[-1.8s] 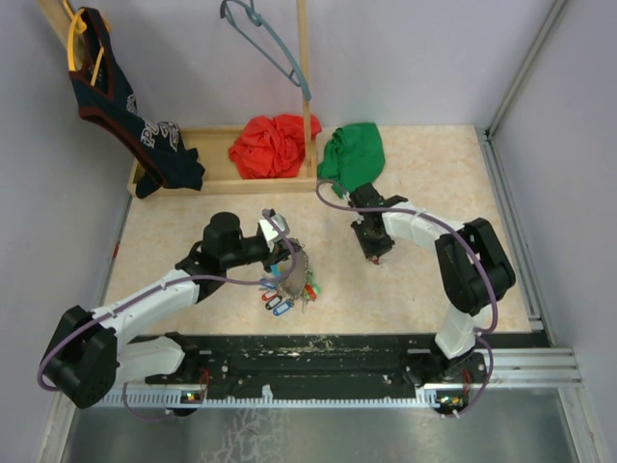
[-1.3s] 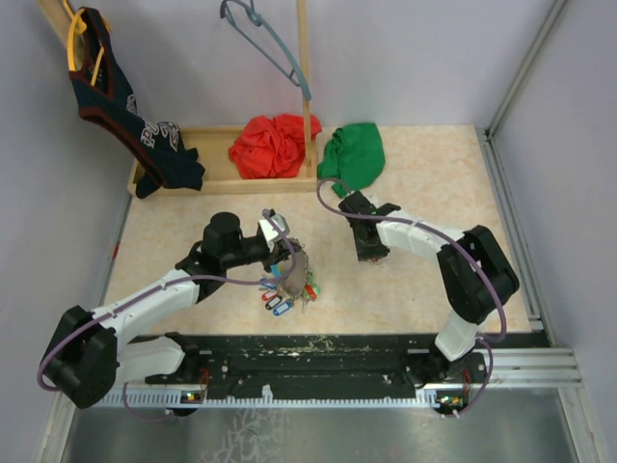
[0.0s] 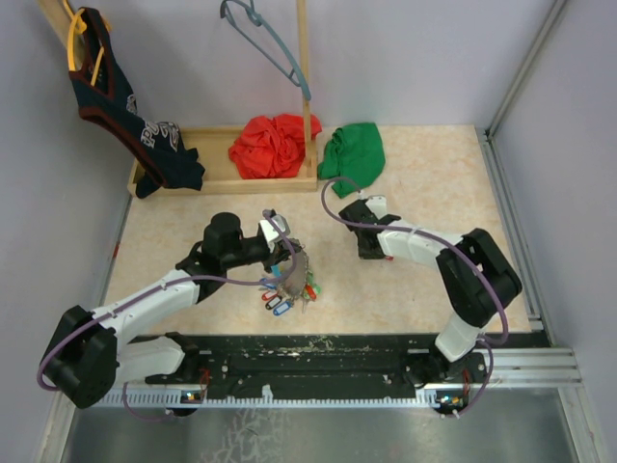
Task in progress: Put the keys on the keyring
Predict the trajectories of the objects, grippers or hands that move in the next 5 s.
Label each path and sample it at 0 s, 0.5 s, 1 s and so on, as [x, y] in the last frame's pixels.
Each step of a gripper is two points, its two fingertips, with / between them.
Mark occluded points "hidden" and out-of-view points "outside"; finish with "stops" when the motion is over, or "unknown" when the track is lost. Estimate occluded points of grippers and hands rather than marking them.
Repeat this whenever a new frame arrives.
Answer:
key with red tag: [384, 258] hidden [364, 264] [364, 265] [365, 266] [365, 266] [365, 266] [365, 266] [358, 258] [348, 247] [338, 237]
robot's right gripper: [374, 253]/[375, 253] [367, 240]/[367, 240] [355, 251]/[356, 251] [366, 266]/[367, 266] [362, 259]/[371, 258] [363, 265]/[371, 264] [364, 266]/[369, 266] [364, 266]/[369, 265] [364, 265]/[365, 264] [358, 249]/[359, 249] [340, 229]/[340, 229]

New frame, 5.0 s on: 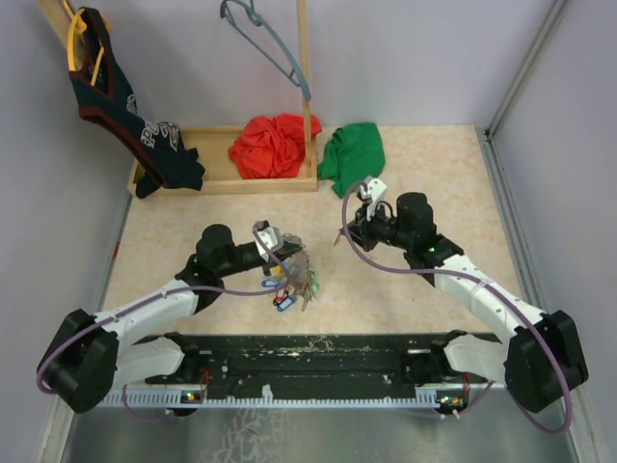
key with red tag: [339, 237] [326, 240] [317, 252] [315, 259] stops
robot's right gripper: [341, 229]/[341, 229] [325, 230]/[325, 229] [318, 247]/[318, 247] [315, 251]/[315, 250] stops

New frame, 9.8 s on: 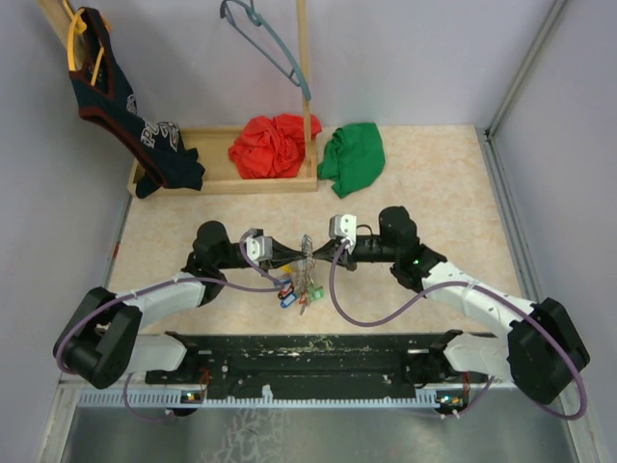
robot's left gripper: [306, 256]/[306, 256] [306, 255]/[306, 255] [304, 252]/[304, 252] [300, 251]/[300, 251] [294, 243]/[298, 254] [304, 244]/[306, 257] [309, 249]/[310, 258] [309, 252]/[309, 252] [305, 248]/[305, 248] stops

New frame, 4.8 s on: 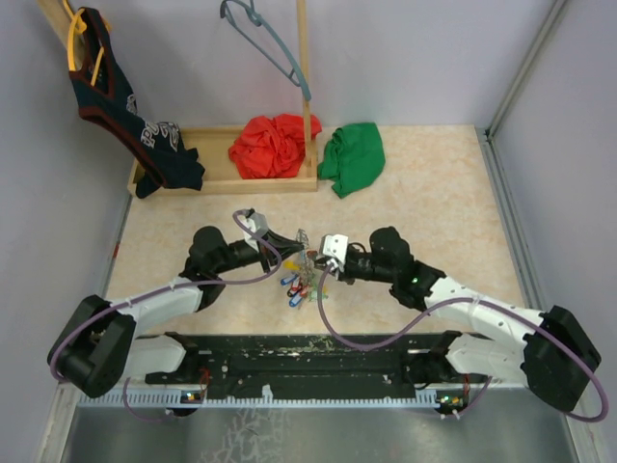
robot's left gripper: [303, 245]/[303, 245] [304, 247]/[304, 247] [305, 250]/[305, 250] [305, 251]/[305, 251] [304, 249]/[305, 252] [305, 247]/[307, 258] [309, 251]/[311, 261] [308, 250]/[311, 257] [311, 253]/[311, 253] stops
robot's right gripper: [315, 265]/[315, 261] [315, 269]/[318, 252] [312, 264]/[314, 249] [311, 258]/[311, 255] [314, 252]/[315, 251] [316, 247]/[316, 247] [313, 248]/[313, 247] [312, 247]/[312, 247] [311, 250]/[311, 249] [320, 247]/[320, 246] [322, 252]/[322, 251]

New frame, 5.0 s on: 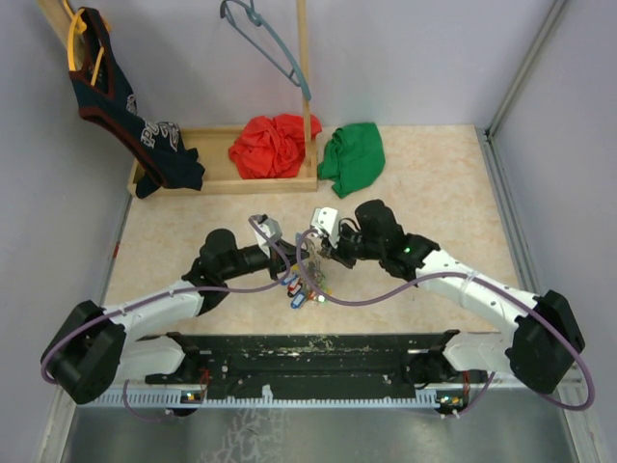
large keyring with tagged keys: [308, 274] [308, 274] [311, 273] [312, 274] [312, 275] [311, 275] [311, 273] [310, 260] [322, 238] [327, 237] [329, 237]
key with red tag: [321, 254] [322, 256] [322, 252] [322, 251] [324, 251] [329, 253] [332, 261] [320, 263] [335, 250] [348, 249] [352, 249]
robot's left gripper: [308, 252]/[308, 252] [307, 254]/[307, 254] [307, 253]/[310, 261] [313, 249]/[315, 258] [315, 249]/[316, 254] [316, 251]/[316, 251] [314, 252]/[314, 252] [307, 232]/[307, 232] [337, 207]/[338, 209] [282, 196]/[303, 207] [223, 208]/[250, 212]
robot's right gripper: [322, 252]/[322, 251] [322, 254]/[323, 253] [319, 246]/[319, 245] [318, 248]/[318, 247] [317, 249]/[317, 248] [329, 250]/[329, 249] [330, 255]/[331, 254] [346, 245]/[359, 229] [362, 251]/[378, 238] [371, 253]/[390, 240] [383, 249]/[411, 236]

